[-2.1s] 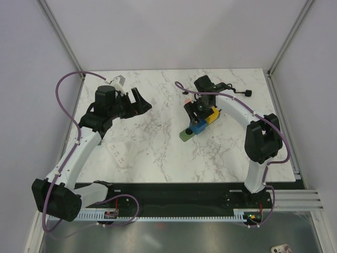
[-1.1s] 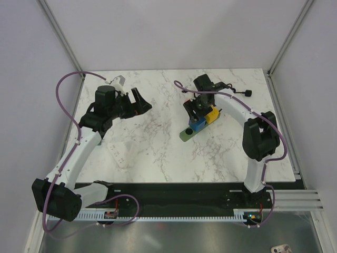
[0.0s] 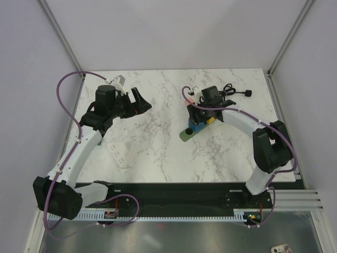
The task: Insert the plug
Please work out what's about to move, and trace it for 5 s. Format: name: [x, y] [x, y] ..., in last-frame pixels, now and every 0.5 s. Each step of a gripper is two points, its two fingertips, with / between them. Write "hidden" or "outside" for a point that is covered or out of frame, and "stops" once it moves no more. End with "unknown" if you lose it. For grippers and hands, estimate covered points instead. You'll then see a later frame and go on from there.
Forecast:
teal plug adapter: [97, 141] [97, 141] [97, 141] [97, 141] [97, 141] hidden [97, 141] [97, 142] [105, 130] [133, 111] [158, 137]
robot's left gripper: [136, 110]/[150, 106] [135, 110]/[150, 105] [135, 110]/[149, 105] [134, 110]/[149, 105] [132, 114]/[147, 107] [104, 150]/[113, 134] [90, 152]/[94, 136] [93, 148]/[97, 134] [99, 142]/[102, 136] [138, 112]/[143, 112] [158, 138]/[163, 143]
robot's right gripper: [192, 124]/[201, 118] [192, 123]/[201, 118] [191, 120]/[206, 113] [198, 120]/[198, 120] [191, 117]/[203, 114] [186, 127]/[201, 122] [181, 130]/[194, 123] [180, 131]/[192, 124] [179, 133]/[191, 126] [170, 123]/[182, 117] [166, 122]/[175, 119]

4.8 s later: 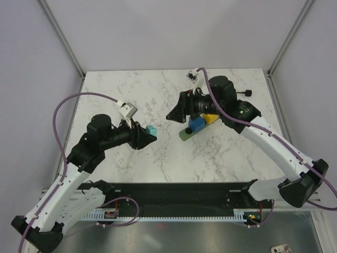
teal plug adapter: [151, 131] [163, 142] [163, 144] [163, 144] [163, 143] [163, 143] [162, 143] [170, 124] [177, 123] [179, 123] [176, 124]
robot's left gripper: [151, 133]/[156, 137] [161, 142]/[167, 148] [158, 146]/[164, 151] [158, 145]/[163, 151] [158, 143]/[164, 148] [159, 143]/[165, 149] [157, 143]/[163, 148] [151, 134]/[163, 139] [111, 144]/[113, 142] [105, 154]/[105, 154] [115, 157]/[115, 157]
robot's right gripper: [167, 117]/[177, 112] [166, 138]/[173, 135] [163, 149]/[169, 146] [163, 147]/[169, 145] [164, 143]/[171, 141] [162, 142]/[168, 140] [160, 143]/[163, 142] [172, 122]/[175, 122] [180, 122]/[183, 122] stops

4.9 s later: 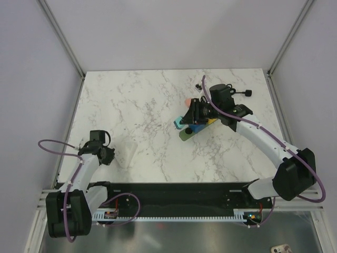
teal plug adapter: [179, 123] [159, 132] hidden hidden hidden hidden hidden hidden hidden hidden hidden
white triangular power strip: [124, 152] [136, 146] [135, 145] [135, 144] [135, 144] [135, 144] [135, 144] [136, 144] stops
robot's left gripper: [112, 157]/[112, 157] [125, 150]/[125, 150] [98, 132]/[100, 127] [98, 139]/[101, 122] [100, 137]/[103, 121] [98, 138]/[101, 122] [98, 139]/[101, 122] [97, 139]/[100, 123] [97, 139]/[99, 123] stops
robot's right gripper: [181, 122]/[184, 122] [160, 133]/[164, 131] [130, 126]/[134, 122] [123, 136]/[126, 132] [124, 138]/[128, 134] [124, 137]/[127, 134] [124, 139]/[127, 135] [124, 138]/[127, 134] [125, 138]/[129, 135] [127, 139]/[131, 135] [129, 139]/[133, 136]

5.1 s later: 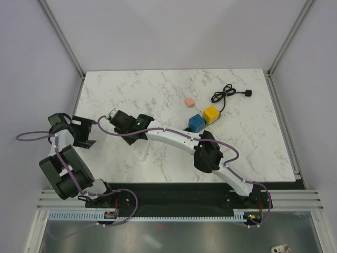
robot's left gripper: [95, 140]/[97, 124] [95, 141]/[98, 124] [95, 141]/[98, 124] [95, 141]/[98, 124] [95, 141]/[97, 125] [95, 141]/[97, 125] [92, 144]/[93, 127] [92, 144]/[93, 127] [99, 144]/[100, 131] [104, 142]/[104, 133] [118, 134]/[118, 134]

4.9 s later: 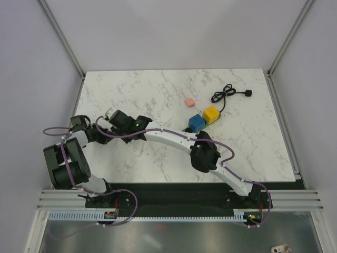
white triangular power strip: [134, 142] [136, 142] [142, 143] [142, 142] [141, 141] [139, 138] hidden hidden hidden hidden hidden
robot's left gripper: [118, 134]/[118, 134] [122, 135]/[122, 135] [128, 134]/[128, 134] [107, 135]/[107, 135] [110, 139]/[110, 139] [113, 139]/[113, 139] [115, 137]/[115, 137] [120, 123]/[120, 123] [130, 129]/[130, 129] [142, 128]/[142, 128] [136, 127]/[136, 127]
robot's right gripper: [126, 137]/[129, 134] [128, 137]/[131, 134] [134, 138]/[137, 134] [133, 137]/[136, 134] [133, 138]/[136, 134] [133, 137]/[135, 133] [134, 137]/[137, 133] [134, 136]/[137, 132] [137, 137]/[139, 133] [142, 140]/[144, 136] [144, 140]/[147, 136]

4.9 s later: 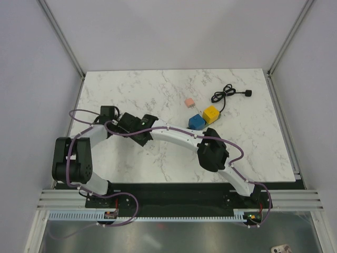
robot's left gripper: [140, 129]/[140, 129] [134, 136]/[134, 136] [135, 135]/[135, 135] [135, 135]/[135, 135] [135, 135]/[135, 135] [135, 135]/[135, 135] [135, 136]/[135, 136] [135, 136]/[135, 136] [135, 136]/[135, 136] [135, 130]/[135, 130] [143, 130]/[143, 130]
robot's right gripper: [144, 141]/[147, 137] [145, 140]/[148, 136] [148, 144]/[151, 139] [147, 145]/[152, 138] [144, 145]/[149, 137] [141, 142]/[146, 134] [138, 142]/[143, 135] [138, 137]/[141, 133] [142, 138]/[144, 134] [143, 135]/[145, 131] [147, 134]/[150, 130]

